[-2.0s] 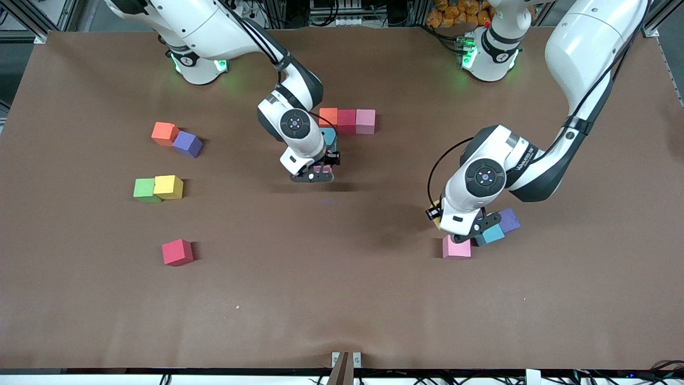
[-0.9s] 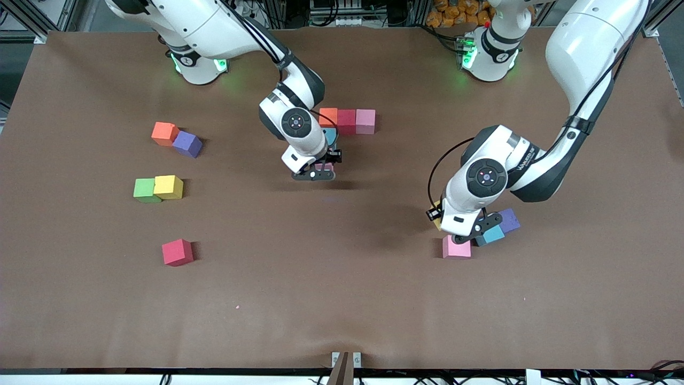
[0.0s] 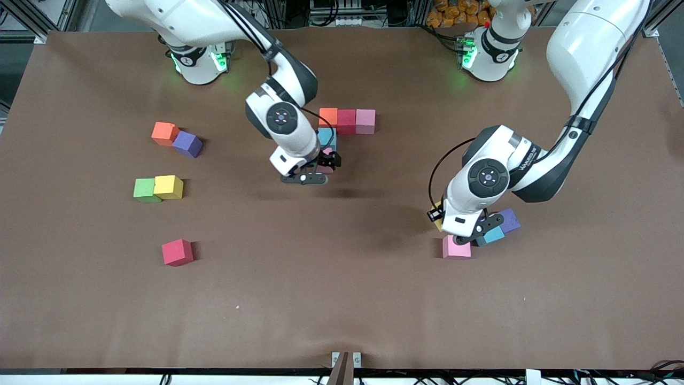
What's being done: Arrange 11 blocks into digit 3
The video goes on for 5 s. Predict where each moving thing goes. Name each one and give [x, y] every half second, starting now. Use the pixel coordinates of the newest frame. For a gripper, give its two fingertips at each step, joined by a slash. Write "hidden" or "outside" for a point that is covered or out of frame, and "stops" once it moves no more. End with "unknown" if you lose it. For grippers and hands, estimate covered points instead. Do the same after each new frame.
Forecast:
yellow block: [445, 216] [443, 215] [426, 204] [403, 189] [383, 179] [369, 172] [354, 165] [349, 163] stops
red block: [177, 252] [177, 252] [177, 252] [177, 252] [178, 252] [178, 252] [178, 252] [181, 252] [191, 252] [220, 247] [246, 238]
robot's left gripper: [438, 216]/[453, 207] [438, 215]/[453, 207] [421, 205]/[435, 196] [394, 189]/[404, 177] [380, 181]/[384, 167] [362, 169]/[364, 155] [350, 165]/[351, 151] [346, 169]/[347, 155] [346, 169]/[345, 154] [343, 167]/[343, 152] [342, 168]/[342, 147]
robot's right gripper: [305, 167]/[333, 167] [253, 190]/[281, 188] [182, 222]/[212, 215] [170, 251]/[198, 240] [155, 261]/[183, 247] [165, 265]/[192, 251] [160, 264]/[186, 251] [171, 256]/[195, 245] [179, 256]/[196, 248] [207, 256]/[224, 247] [244, 239]/[261, 232]

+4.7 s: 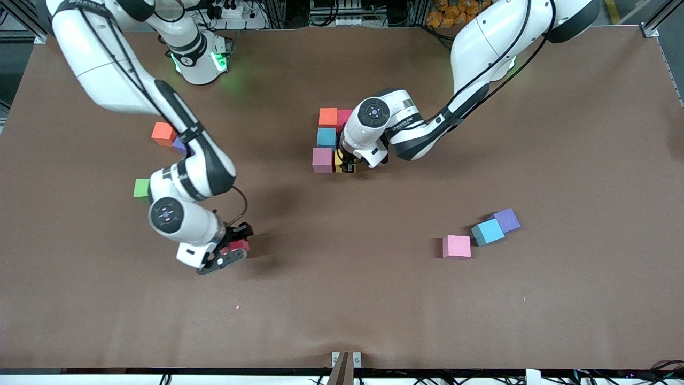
red block: [234, 245] [257, 232] [279, 219] [301, 206] [319, 196] [323, 185] [322, 181] stops
robot's left gripper: [343, 166]/[343, 153] [340, 171]/[340, 145] [340, 176]/[344, 150] [359, 181]/[368, 155] [386, 200]/[403, 176] [430, 211]/[459, 196] [459, 221]/[492, 213] [481, 225]/[514, 221] [489, 227]/[521, 226] [484, 229]/[516, 238] [453, 238]/[484, 243]
robot's right gripper: [226, 247]/[244, 239] [248, 236]/[266, 230] [268, 223]/[286, 219] [302, 200]/[319, 200] [314, 195]/[331, 193] [314, 190]/[331, 189] [311, 188]/[328, 187] [309, 186]/[326, 185] stops

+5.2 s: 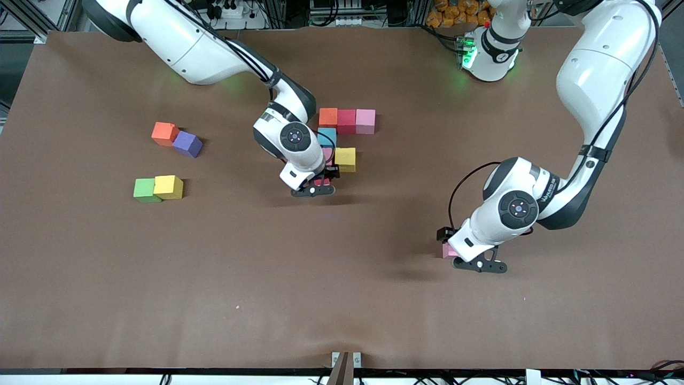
pink block: [456, 247] [456, 247] [456, 247] [456, 247] [451, 240] [430, 213] [411, 187] [398, 173] [382, 167] [376, 166] [373, 165]
robot's left gripper: [445, 241]/[476, 245] [448, 250]/[477, 248] [445, 251]/[474, 249] [448, 250]/[471, 249] [444, 247]/[463, 245] [423, 212]/[442, 211] [403, 190]/[419, 181] [395, 178]/[404, 163] [381, 174]/[384, 157] [376, 176]/[377, 159] [371, 173]/[371, 157]
robot's right gripper: [312, 181]/[329, 179] [313, 179]/[330, 177] [307, 179]/[332, 177] [306, 181]/[333, 179] [273, 189]/[302, 186] [201, 208]/[231, 200] [160, 212]/[182, 192] [159, 210]/[170, 183] [169, 209]/[173, 182] [167, 203]/[167, 176] [166, 200]/[166, 173]

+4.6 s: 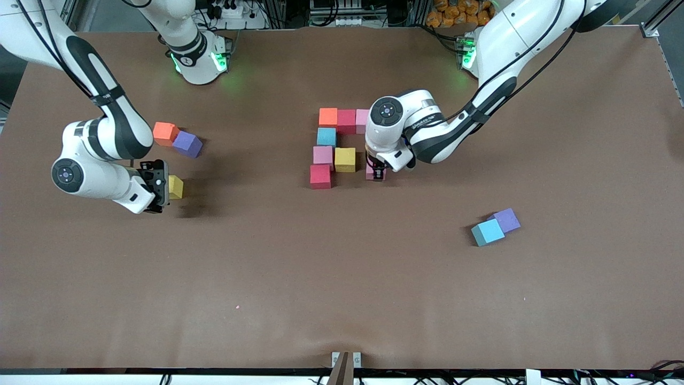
yellow block: [168, 187] [168, 187] [169, 187] [170, 187] [173, 190] [210, 199] [258, 200] [301, 198] [316, 198] [320, 197] [321, 195]
robot's left gripper: [377, 176]/[377, 159] [369, 172]/[369, 155] [366, 171]/[367, 154] [366, 170]/[367, 153] [366, 170]/[367, 151] [360, 172]/[362, 146] [379, 178]/[384, 151] [405, 198]/[418, 172] [430, 217]/[450, 195] [457, 225]/[487, 217] [475, 220]/[505, 232]
robot's right gripper: [165, 202]/[165, 175] [168, 198]/[168, 171] [167, 198]/[167, 172] [166, 193]/[168, 176] [167, 199]/[169, 183] [204, 207]/[212, 191] [247, 202]/[261, 190] [291, 196]/[308, 191] [310, 202]/[327, 201] [312, 199]/[329, 199] [314, 194]/[330, 194]

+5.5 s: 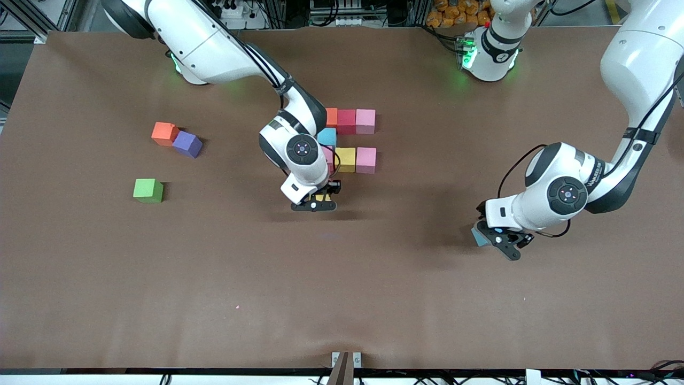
light blue block: [487, 232] [487, 232] [487, 232] [487, 232] [469, 231] [438, 224] [395, 211] [365, 199] [353, 194] [346, 192] [343, 192]
robot's left gripper: [483, 218]/[507, 239] [477, 219]/[498, 242] [479, 219]/[499, 242] [479, 218]/[498, 241] [474, 224]/[483, 239] [440, 222]/[447, 239] [388, 205]/[391, 221] [363, 190]/[365, 205] [353, 188]/[355, 203] [346, 184]/[347, 199] [343, 184]/[345, 199]
robot's right gripper: [312, 195]/[328, 195] [312, 195]/[328, 194] [312, 194]/[328, 194] [306, 193]/[333, 193] [300, 197]/[329, 198] [236, 208]/[269, 204] [168, 209]/[199, 201] [138, 201]/[168, 194] [132, 199]/[161, 192] [113, 200]/[145, 192] [69, 189]/[107, 183]

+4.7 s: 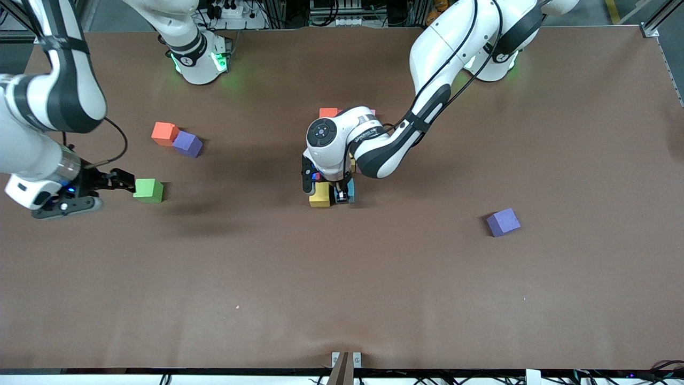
robot's left gripper: [344, 184]/[345, 198] [342, 185]/[344, 200] [341, 182]/[344, 205] [343, 178]/[349, 205] [375, 191]/[388, 220] [465, 209]/[490, 234] [501, 213]/[534, 222] [490, 220]/[520, 213] [502, 221]/[531, 213] [500, 224]/[527, 214] [497, 226]/[523, 215]
robot's right gripper: [98, 197]/[132, 190] [40, 172]/[82, 168] [15, 153]/[62, 151] outside/[49, 145] [1, 141]/[50, 141] outside/[48, 140] [11, 140]/[57, 139] [8, 140]/[53, 141] [6, 145]/[50, 147] outside/[40, 154] outside/[45, 154]

